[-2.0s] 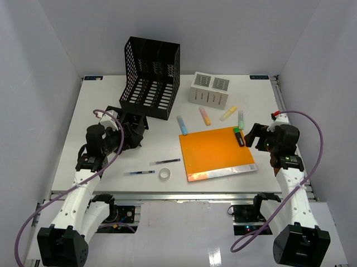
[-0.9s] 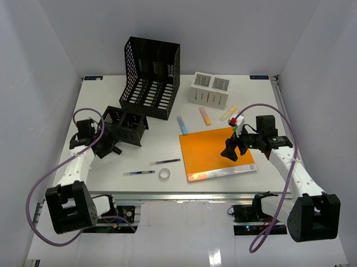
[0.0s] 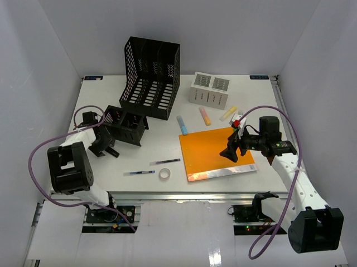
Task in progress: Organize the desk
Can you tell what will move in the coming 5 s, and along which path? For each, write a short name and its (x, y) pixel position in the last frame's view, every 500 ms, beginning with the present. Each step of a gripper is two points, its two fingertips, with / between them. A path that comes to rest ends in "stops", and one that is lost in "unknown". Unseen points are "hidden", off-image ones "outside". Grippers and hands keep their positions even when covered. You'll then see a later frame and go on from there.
black highlighter with blue cap: (111, 151) (110, 152) (104, 146) (99, 113) (112, 108) hidden hidden hidden (115, 118) stops
robot's left gripper: (103, 154)/(112, 145) (103, 152)/(109, 147) (97, 144)/(102, 140) (92, 108)/(97, 104) (104, 95)/(110, 94) (105, 103)/(111, 102) (103, 110)/(115, 107) (111, 109)/(129, 107) (133, 131)/(145, 132) (142, 147)/(150, 145) (144, 148)/(150, 145)
robot's right gripper: (219, 153)/(227, 139) (219, 154)/(227, 140) (219, 154)/(227, 140) (219, 155)/(227, 141) (219, 155)/(226, 142) (219, 157)/(226, 143) (218, 157)/(225, 144) (211, 146)/(219, 135) (197, 127)/(208, 118) (232, 138)/(246, 132) (234, 140)/(247, 135)

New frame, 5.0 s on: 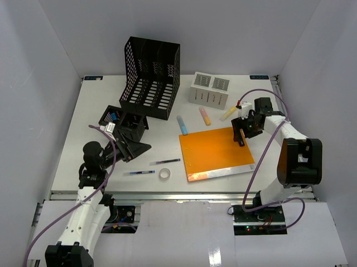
black highlighter with green cap: (239, 137) (239, 137) (238, 137) (237, 136) (236, 136) (231, 134) (216, 133) (205, 135) (203, 137) (182, 131) (130, 121)
robot's left gripper: (144, 148)/(150, 145) (145, 149)/(151, 146) (145, 148)/(151, 146) (147, 149)/(153, 146) (161, 153)/(167, 150) (172, 144)/(179, 139) (193, 133)/(201, 126) (201, 133)/(207, 129) (205, 130)/(206, 129) (188, 129)/(191, 128) (127, 114)/(130, 113)
robot's right gripper: (234, 140)/(247, 135) (234, 143)/(246, 139) (234, 145)/(245, 140) (234, 143)/(243, 139) (237, 141)/(241, 139) (233, 138)/(237, 136) (212, 144)/(214, 141) (208, 141)/(210, 138) (208, 141)/(211, 138) (210, 144)/(216, 130) (211, 145)/(217, 131)

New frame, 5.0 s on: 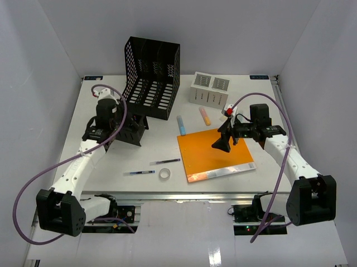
black highlighter with green cap: (130, 121) (109, 107) (111, 110) hidden hidden hidden hidden hidden hidden (114, 118) (114, 118)
robot's left gripper: (127, 114)/(130, 113) (106, 102)/(109, 101) (108, 110)/(114, 107) (105, 114)/(120, 108) (107, 113)/(121, 108) (108, 114)/(122, 110) (108, 115)/(122, 110) (111, 114)/(126, 110) (134, 125)/(145, 121) (136, 132)/(146, 129) (138, 135)/(146, 131)
robot's right gripper: (211, 145)/(217, 131) (213, 145)/(219, 131) (214, 144)/(221, 131) (217, 143)/(226, 132) (220, 142)/(230, 131) (221, 141)/(231, 131) (221, 141)/(231, 131) (221, 141)/(231, 131) (199, 133)/(208, 123) (176, 130)/(186, 124) (181, 129)/(188, 126)

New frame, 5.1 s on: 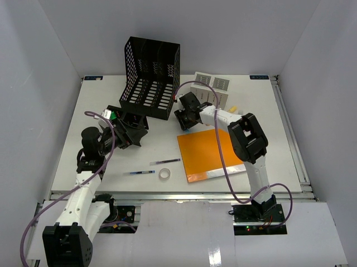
pastel blue highlighter: (183, 125) (192, 123) (203, 126) (211, 133) (214, 137) (213, 139) (213, 139) (210, 140) (204, 143) (148, 118) (127, 117)
robot's left gripper: (138, 135)/(146, 131) (151, 131)/(159, 125) (166, 129)/(174, 122) (182, 130)/(191, 124) (193, 132)/(203, 126) (199, 132)/(208, 128) (205, 131)/(209, 129) (208, 130)/(210, 129) (199, 133)/(201, 132) (139, 108)/(141, 107) (121, 109)/(124, 108)
robot's right gripper: (182, 129)/(188, 125) (190, 128)/(193, 126) (204, 128)/(206, 125) (211, 138)/(213, 135) (213, 139)/(214, 136) (212, 141)/(214, 138) (212, 141)/(214, 138) (212, 141)/(214, 138) (212, 145)/(219, 132) (215, 144)/(222, 131) (217, 143)/(223, 130)

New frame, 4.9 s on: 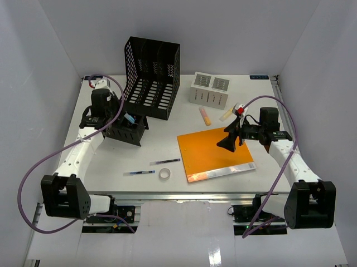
pastel blue highlighter: (127, 116) (127, 124) hidden hidden hidden (128, 127) (128, 127) (128, 127) (128, 127) hidden (128, 127)
pastel green highlighter: hidden hidden (240, 120) (240, 120) (240, 122) (226, 129) (216, 136) (215, 137) (209, 140) (153, 115) (130, 116)
robot's left gripper: (121, 109)/(124, 108) (119, 118)/(132, 113) (116, 117)/(133, 113) (132, 121)/(146, 123) (158, 129)/(168, 130) (185, 131)/(195, 129) (200, 127)/(210, 124) (211, 128)/(214, 127) (206, 130)/(209, 129) (149, 106)/(152, 105) (123, 105)/(126, 104)
robot's right gripper: (217, 143)/(223, 130) (221, 139)/(232, 130) (230, 117)/(244, 117) (235, 121)/(244, 121) (239, 123)/(243, 123) (223, 129)/(226, 127) (212, 137)/(214, 134) (211, 138)/(213, 135) (209, 143)/(216, 130) (214, 142)/(220, 127) (214, 143)/(221, 129)

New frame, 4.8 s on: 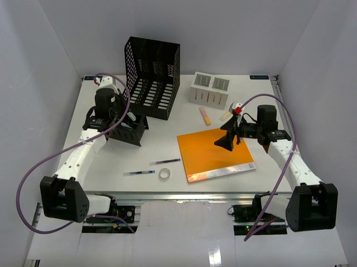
pastel green highlighter: (129, 113) (130, 121) (130, 123) (130, 123) hidden hidden (130, 123) stops
pastel yellow highlighter: (228, 113) (228, 113) (228, 113) (228, 113) hidden hidden (225, 119) (213, 127) (202, 132) (190, 132) (164, 124)
robot's left gripper: (124, 104)/(127, 103) (125, 110)/(130, 109) (118, 110)/(135, 107) (116, 108)/(134, 107) (127, 112)/(143, 113) (146, 127)/(155, 125) (170, 129)/(178, 126) (190, 124)/(200, 120) (197, 123)/(201, 121) (197, 125)/(199, 124) (164, 116)/(168, 115)
robot's right gripper: (214, 142)/(220, 128) (216, 139)/(225, 130) (222, 112)/(236, 113) (222, 112)/(234, 114) (226, 117)/(233, 118) (237, 118)/(241, 119) (241, 116)/(245, 117) (211, 135)/(214, 132) (202, 136)/(204, 133) (199, 138)/(204, 128) (200, 138)/(206, 125)

